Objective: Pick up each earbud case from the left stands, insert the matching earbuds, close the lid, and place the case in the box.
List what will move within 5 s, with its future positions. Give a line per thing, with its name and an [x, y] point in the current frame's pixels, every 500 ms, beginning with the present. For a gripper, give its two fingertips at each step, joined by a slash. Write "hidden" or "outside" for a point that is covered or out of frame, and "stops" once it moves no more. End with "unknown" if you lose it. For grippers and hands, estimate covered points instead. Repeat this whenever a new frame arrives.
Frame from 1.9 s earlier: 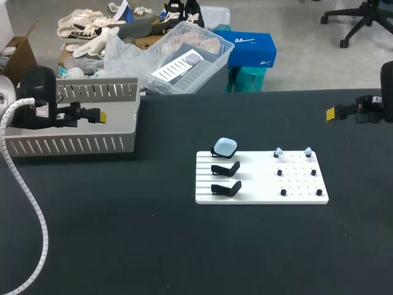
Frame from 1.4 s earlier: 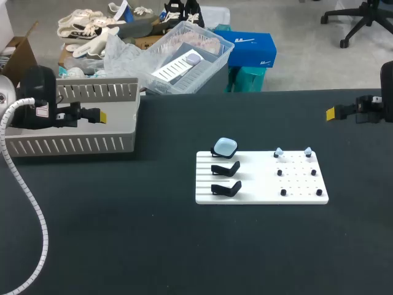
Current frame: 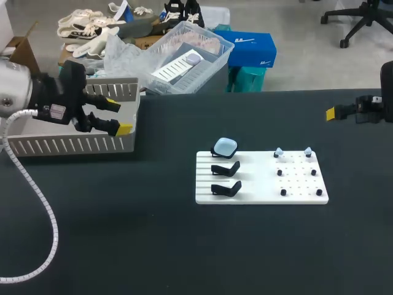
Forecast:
light blue earbud case: [225, 147] [225, 147] [225, 147] [225, 147] [225, 147] [225, 147] [225, 147] [225, 147] [225, 147] [225, 146] [222, 137]
robot's left gripper: [121, 109]/[131, 130] [145, 109]/[146, 135] [170, 121]/[170, 146] [189, 125]/[191, 149] [201, 135]/[203, 150] [209, 140]/[211, 154] [215, 142]/[217, 153] [219, 142]/[221, 154] [222, 143]/[224, 155] [222, 146]/[223, 152] [220, 138]/[221, 145]

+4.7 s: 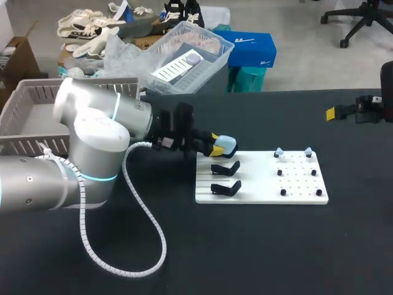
light blue earbud case: [225, 145] [220, 132] [216, 133] [217, 142] [217, 143] [220, 144] [227, 151] stops
robot's left gripper: [222, 145]/[223, 152] [218, 132]/[219, 139] [215, 132]/[214, 140] [217, 142]/[216, 150] [216, 142]/[217, 150] [219, 145]/[219, 154] [226, 151]/[226, 159] stops
robot's right gripper: [330, 117]/[356, 119] [330, 117]/[356, 119] [330, 117]/[356, 119] [330, 117]/[356, 119] [330, 117]/[356, 119] [325, 122]/[352, 122] [300, 135]/[326, 131] [275, 154]/[301, 145] [249, 160]/[276, 151] [237, 160]/[263, 152] [233, 158]/[259, 151]

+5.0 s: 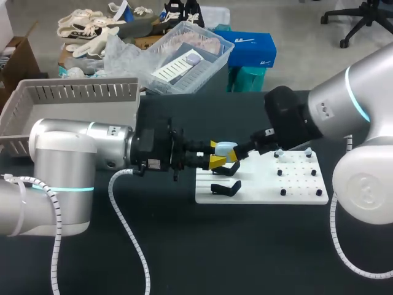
robot's right gripper: [233, 158]/[259, 151] [234, 157]/[260, 150] [234, 150]/[260, 142] [247, 130]/[274, 123] [293, 137]/[322, 130] [304, 147]/[336, 136] [302, 152]/[335, 139] [305, 150]/[319, 144] [302, 154]/[316, 148] [304, 154]/[316, 149] [308, 153]/[314, 151]

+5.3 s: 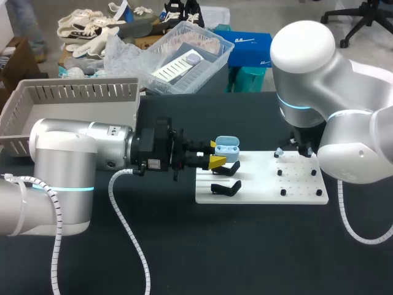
light blue earbud: [309, 152] [306, 145] [296, 134] hidden hidden hidden hidden [250, 143] [247, 143] [249, 143] [252, 143]
robot's right gripper: [308, 153]/[314, 151] [305, 146]/[310, 143] [291, 136]/[297, 133] [264, 138]/[270, 134] [241, 143]/[247, 139] [237, 141]/[242, 137] [243, 140]/[250, 138] [246, 145]/[254, 143] [246, 145]/[253, 143] [249, 140]/[256, 139] [254, 146]/[261, 147]

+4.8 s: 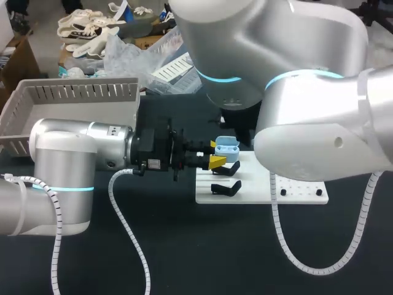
light blue earbud: [252, 143] hidden hidden [239, 141] [236, 142] [234, 141] [234, 141] [234, 142] [233, 143] [233, 145] [233, 147]
robot's right gripper: [254, 144]/[261, 144] [252, 143]/[259, 145] [244, 140]/[251, 142] [239, 139]/[246, 141] [236, 143]/[244, 143] [234, 140]/[241, 140] [233, 142]/[240, 143] [233, 144]/[240, 144] stops

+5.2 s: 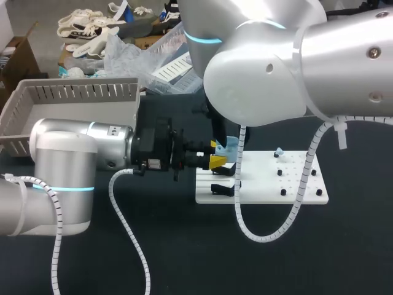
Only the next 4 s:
robot's right gripper: [229, 146]/[243, 146] [237, 134]/[254, 137] [276, 130]/[298, 136] [293, 137]/[326, 144] [291, 143]/[316, 150] [278, 148]/[299, 154] [275, 151]/[290, 155] [276, 152]/[289, 156] [277, 154]/[285, 156]

